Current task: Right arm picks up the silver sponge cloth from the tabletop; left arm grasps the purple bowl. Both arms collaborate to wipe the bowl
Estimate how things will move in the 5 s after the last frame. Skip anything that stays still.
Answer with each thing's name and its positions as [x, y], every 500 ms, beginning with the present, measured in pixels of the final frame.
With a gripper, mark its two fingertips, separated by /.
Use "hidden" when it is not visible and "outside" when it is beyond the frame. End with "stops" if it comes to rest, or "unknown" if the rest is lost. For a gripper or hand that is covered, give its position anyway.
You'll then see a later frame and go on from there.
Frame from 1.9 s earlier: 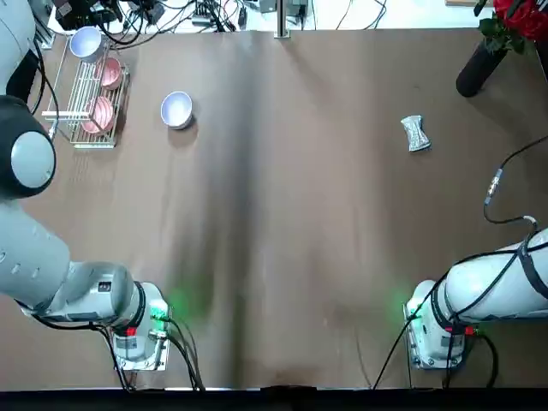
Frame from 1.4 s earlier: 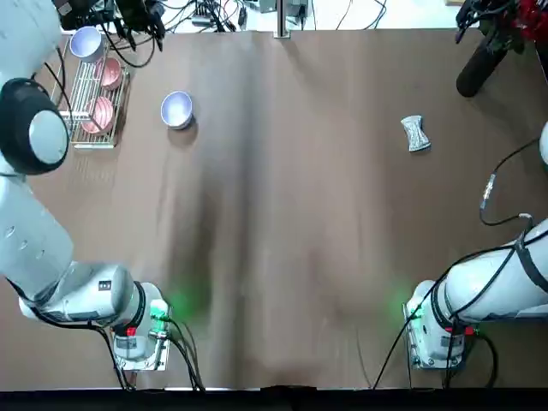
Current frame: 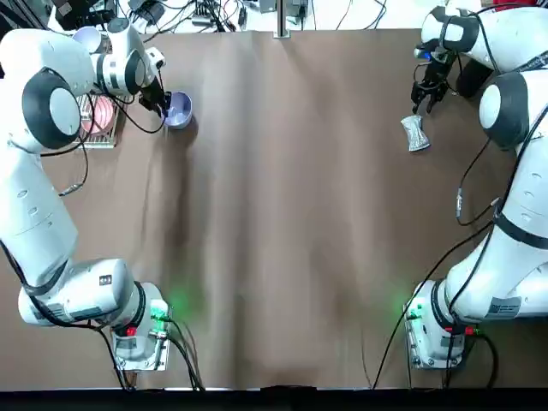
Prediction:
purple bowl: [176, 110] [183, 104] [215, 96] [263, 106] [286, 124] [301, 135] stops
silver sponge cloth: [415, 134] [415, 134] [415, 134] [415, 136] [415, 124] [405, 111] [365, 94] [329, 103] [313, 116] [305, 130] [302, 136]
left gripper: [168, 115]/[161, 117] [174, 101]/[169, 105] [206, 93]/[202, 98] [252, 105]/[247, 110] [276, 122]/[271, 128] [292, 133]/[287, 139] stops
right gripper: [414, 113]/[428, 112] [412, 119]/[424, 119] [412, 126]/[421, 126] [413, 132]/[420, 133] [413, 120]/[419, 120] [404, 107]/[409, 108] [364, 91]/[368, 92] [329, 99]/[333, 100] [313, 112]/[316, 113] [306, 125]/[309, 126] [303, 130]/[307, 131]

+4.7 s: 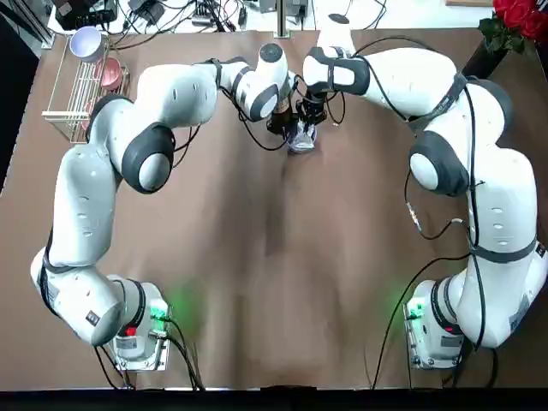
purple bowl: [301, 134] [301, 133] [301, 132] [301, 131] [301, 133] [300, 133] [300, 132] [290, 119] [234, 99] [189, 105] [175, 114]
silver sponge cloth: [302, 136] [302, 136] [303, 133] [306, 130] [308, 136] [306, 135] [317, 123] [370, 94] [415, 108] [417, 124] [413, 128]
left gripper: [292, 132]/[287, 138] [292, 131]/[287, 137] [292, 131]/[287, 137] [291, 131]/[286, 137] [292, 132]/[287, 138] [292, 132]/[287, 138] [291, 131]/[286, 137] [281, 119]/[276, 124] [224, 96]/[219, 101] [179, 101]/[174, 105] [168, 110]/[158, 111]
right gripper: [304, 131]/[307, 132] [303, 130]/[306, 131] [304, 126]/[307, 127] [306, 124]/[310, 125] [308, 134]/[312, 134] [309, 132]/[312, 133] [317, 119]/[320, 120] [369, 90]/[372, 91] [414, 104]/[417, 105] [416, 114]/[426, 117] [417, 78]/[436, 82]

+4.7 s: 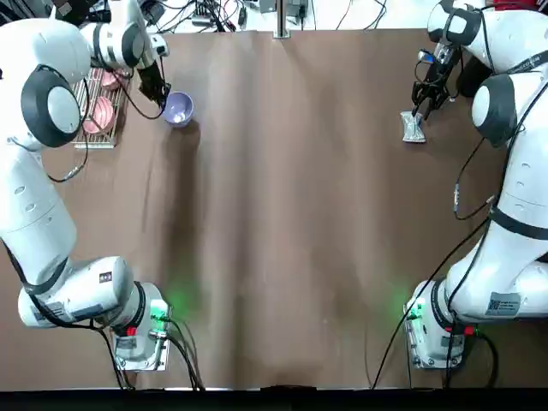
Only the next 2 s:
left gripper: [167, 105]/[162, 110] [167, 108]/[154, 109] [152, 58]/[127, 57] outside outside
right gripper: [412, 116]/[425, 119] [419, 63]/[441, 68] outside outside outside

